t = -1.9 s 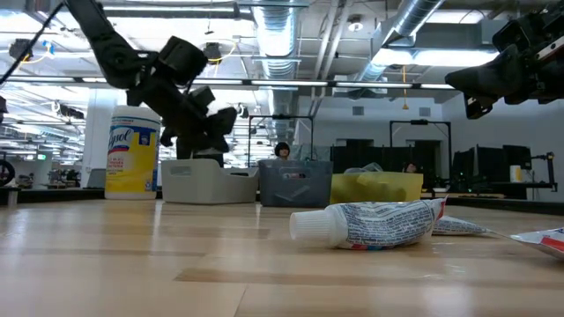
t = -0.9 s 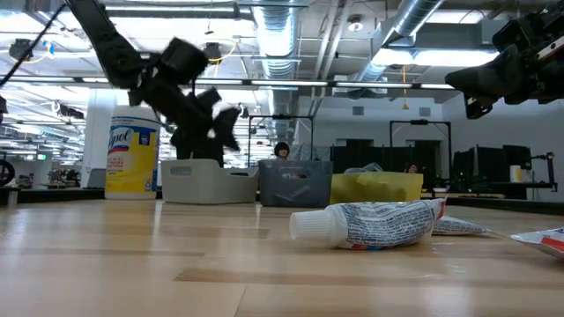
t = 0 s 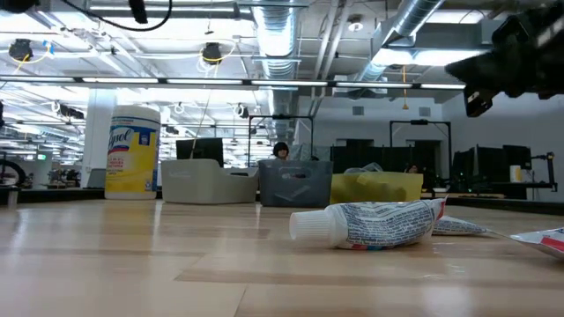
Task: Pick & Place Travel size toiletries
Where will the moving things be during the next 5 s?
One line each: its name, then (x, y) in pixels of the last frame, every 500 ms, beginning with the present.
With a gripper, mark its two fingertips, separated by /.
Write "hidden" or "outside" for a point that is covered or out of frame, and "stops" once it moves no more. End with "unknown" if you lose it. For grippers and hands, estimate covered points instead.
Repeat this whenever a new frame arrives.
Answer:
small white toothpaste tube: (444, 225) (444, 225) (444, 225) (444, 225) (444, 225) (444, 225) (423, 200) (401, 174) (369, 135) (308, 58) (297, 41)
robot's left gripper: outside outside outside outside outside outside outside outside outside (214, 14)/outside (267, 27)/(267, 8)
robot's right gripper: (445, 70)/(445, 70) outside outside outside (447, 80)/(428, 99) (451, 169)/(413, 173) (448, 253)/(413, 243) (424, 230)/(410, 228) (373, 141)/(370, 145) (305, 57)/(305, 62) (294, 43)/(294, 48)

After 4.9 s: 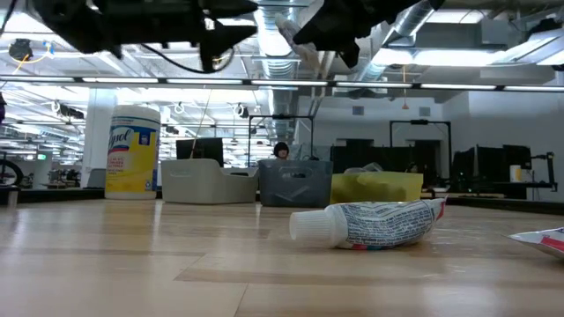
small white toothpaste tube: (298, 41) (295, 40) (293, 36) (292, 35) (293, 36) (288, 48) (258, 97) (229, 147) hidden hidden hidden
robot's left gripper: (258, 28)/(258, 7) (285, 31)/(284, 11) (285, 17)/(284, 4) (284, 16)/(284, 9) (284, 17)/(284, 11) (283, 22)/(283, 17) (246, 68)/(248, 66) (228, 134)/(231, 133) (226, 140)/(230, 140) (224, 100)/(234, 95) (219, 73)/(227, 66)
robot's right gripper: (294, 43)/(295, 48) (292, 40)/(293, 45) (291, 38)/(291, 43) (291, 38)/(291, 43) (291, 38)/(291, 42) (288, 25)/(291, 40) (296, 34)/(301, 53) (327, 73)/(332, 88) (443, 102)/(429, 124) outside outside

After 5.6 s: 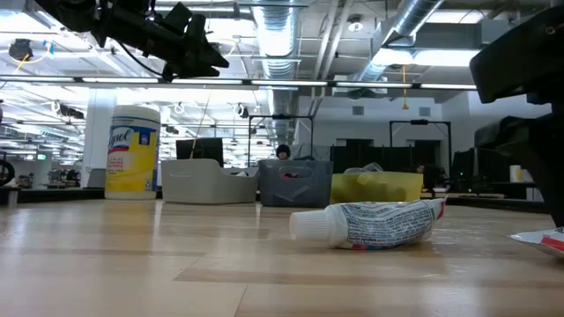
red and white toothpaste tube: (551, 242) (554, 240) (558, 237) (560, 236) (560, 236) (557, 237) (540, 222) (493, 143) (376, 94) (327, 64) (266, 52)
robot's left gripper: (219, 73)/(227, 65) (219, 73)/(227, 66) (219, 73)/(227, 65) (219, 73)/(227, 66) (219, 72)/(227, 65) (218, 70)/(226, 62) (218, 70)/(226, 62) (226, 64)/(232, 51) (233, 51)/(235, 28) (244, 54)/(249, 31) (248, 54)/(252, 31)
robot's right gripper: outside outside outside outside/(554, 203) outside/(535, 217) outside/(540, 229) outside (529, 133)/(516, 135) (396, 116)/(395, 115) (311, 75)/(312, 75) (281, 61)/(283, 60)

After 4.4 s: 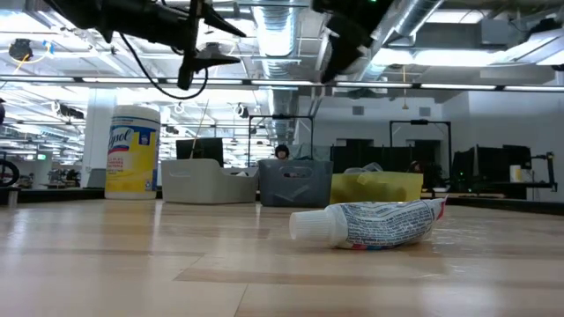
red and white toothpaste tube: (342, 67) (266, 52) (267, 51) (268, 51) (268, 52) (245, 87) (223, 128) (214, 159) hidden hidden hidden
robot's left gripper: (240, 59)/(245, 37) (248, 53)/(252, 31) (248, 50)/(251, 35) (249, 44)/(249, 42) (249, 43)/(249, 43) (243, 57)/(243, 57) (217, 110)/(217, 110) (213, 152)/(213, 152) (217, 140)/(224, 140) (205, 45)/(214, 29) (201, 9)/outside
robot's right gripper: (324, 84)/(325, 84) (282, 63)/(284, 62) (287, 62)/(288, 61) (287, 62)/(288, 61) (286, 62)/(289, 61) (304, 41)/(311, 41) (319, 20)/(325, 23) (323, 23)/(329, 27) (326, 21)/(333, 28) (365, 17)/(354, 38) (472, 119)/(408, 128)

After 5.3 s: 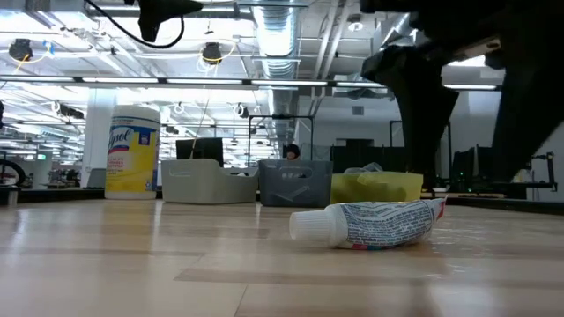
white-capped printed toothpaste tube: (368, 225) (368, 225) (367, 225) (361, 197) (332, 117) (287, 35) (272, 28) (271, 27) (271, 27) (271, 24) (253, 64)
robot's left gripper: (203, 7)/outside (203, 6)/outside (203, 6)/outside (203, 6)/outside outside (232, 17)/outside (248, 25)/outside (254, 32)/outside (254, 24)/(252, 4) (253, 17)/(252, 10) (254, 37)/(255, 32)
robot's right gripper: (493, 177)/(417, 171) (478, 237)/(427, 221) (447, 231)/(420, 222) (433, 227)/(431, 226) (385, 106)/(385, 106) (313, 47)/(313, 47) (304, 46)/(304, 46) (304, 46)/(304, 46) (304, 46)/(304, 46) (301, 45)/(301, 45) (308, 35)/(308, 43)

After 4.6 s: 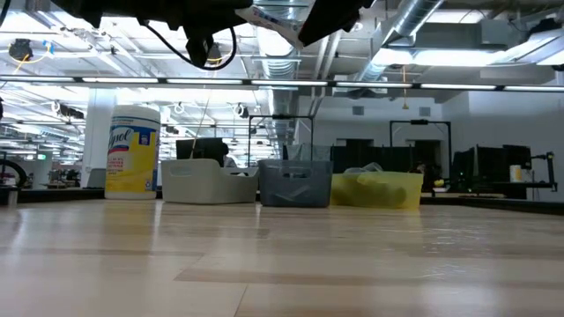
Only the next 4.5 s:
white-capped printed toothpaste tube: (271, 24) (249, 75) (226, 125) hidden hidden hidden hidden hidden hidden hidden
robot's left gripper: (253, 18)/(253, 11) (253, 47)/(254, 44) (219, 107)/(221, 107) (207, 146)/(213, 147) (185, 50)/(198, 39) outside (144, 35)/(144, 35) (157, 88)/(157, 88) stops
robot's right gripper: (300, 41)/(300, 43) (311, 36)/(312, 43) (324, 55)/(331, 57) (327, 56)/(334, 58) outside outside (446, 8)/(446, 8) (439, 53)/(439, 53) (437, 65)/(437, 65) (437, 65)/(437, 65)

